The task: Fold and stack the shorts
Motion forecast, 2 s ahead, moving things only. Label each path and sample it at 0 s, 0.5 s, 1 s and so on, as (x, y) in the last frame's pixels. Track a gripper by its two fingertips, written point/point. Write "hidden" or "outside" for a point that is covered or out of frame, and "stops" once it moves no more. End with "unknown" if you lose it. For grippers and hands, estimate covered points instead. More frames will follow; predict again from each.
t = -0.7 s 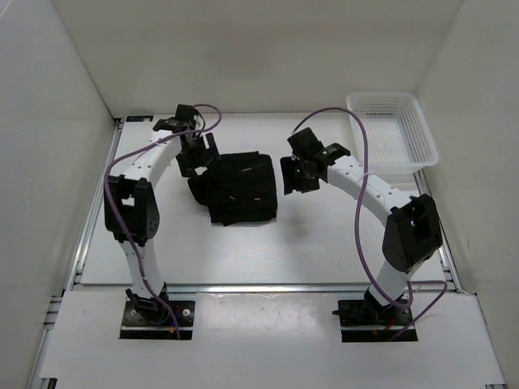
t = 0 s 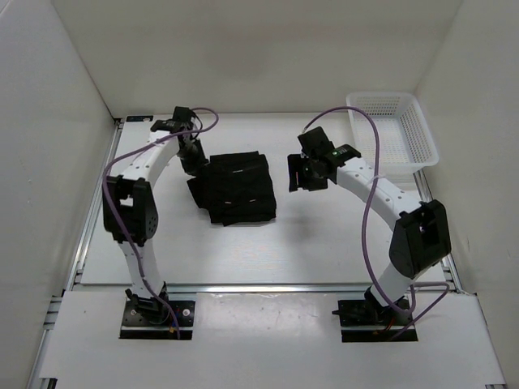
robot's left gripper: (207, 177)/(208, 177) (182, 199)/(204, 187) (199, 200)/(200, 199) (202, 179)/(202, 179) (185, 176)/(208, 168)
robot's right gripper: (290, 190)/(308, 189) (273, 187)/(297, 186) (260, 190)/(282, 190) (263, 196)/(270, 197) (282, 175)/(307, 175)

